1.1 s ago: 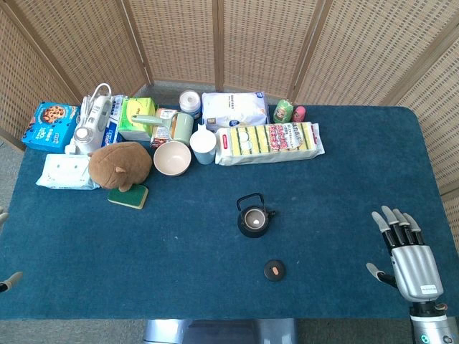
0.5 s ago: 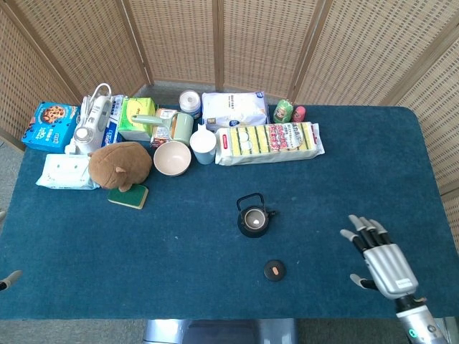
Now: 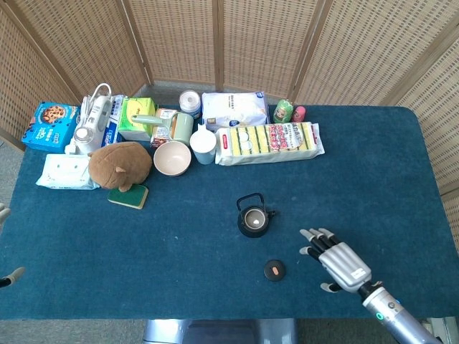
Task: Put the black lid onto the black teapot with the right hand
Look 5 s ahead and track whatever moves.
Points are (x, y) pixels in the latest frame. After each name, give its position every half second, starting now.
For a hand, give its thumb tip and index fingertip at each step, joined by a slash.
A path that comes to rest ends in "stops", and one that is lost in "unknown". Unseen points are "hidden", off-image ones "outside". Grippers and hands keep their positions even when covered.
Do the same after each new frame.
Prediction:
right robot hand: (322, 285)/(301, 252) (305, 289)/(283, 261) (298, 285)/(277, 259) (297, 285)/(276, 259) (293, 286)/(273, 259) (289, 285)/(269, 259) (286, 284)/(266, 258) (287, 283)/(268, 258) (286, 283)/(271, 263) (290, 281)/(276, 261) (288, 274)/(276, 253)

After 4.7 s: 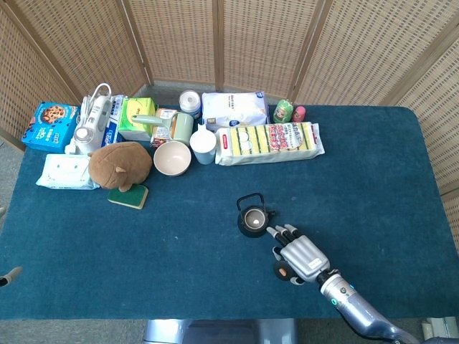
black round lid: (284, 270) (278, 261) (271, 240) (266, 220) (263, 217) (260, 216) (256, 217) stops
right robot hand: (292, 279)/(279, 259) (286, 271)/(274, 249) (278, 250)/(269, 227) (271, 230)/(265, 207) (268, 227)/(262, 205) (266, 226)/(260, 204) (268, 227)/(260, 199) (267, 217)/(257, 176) (262, 211)/(254, 171) stops

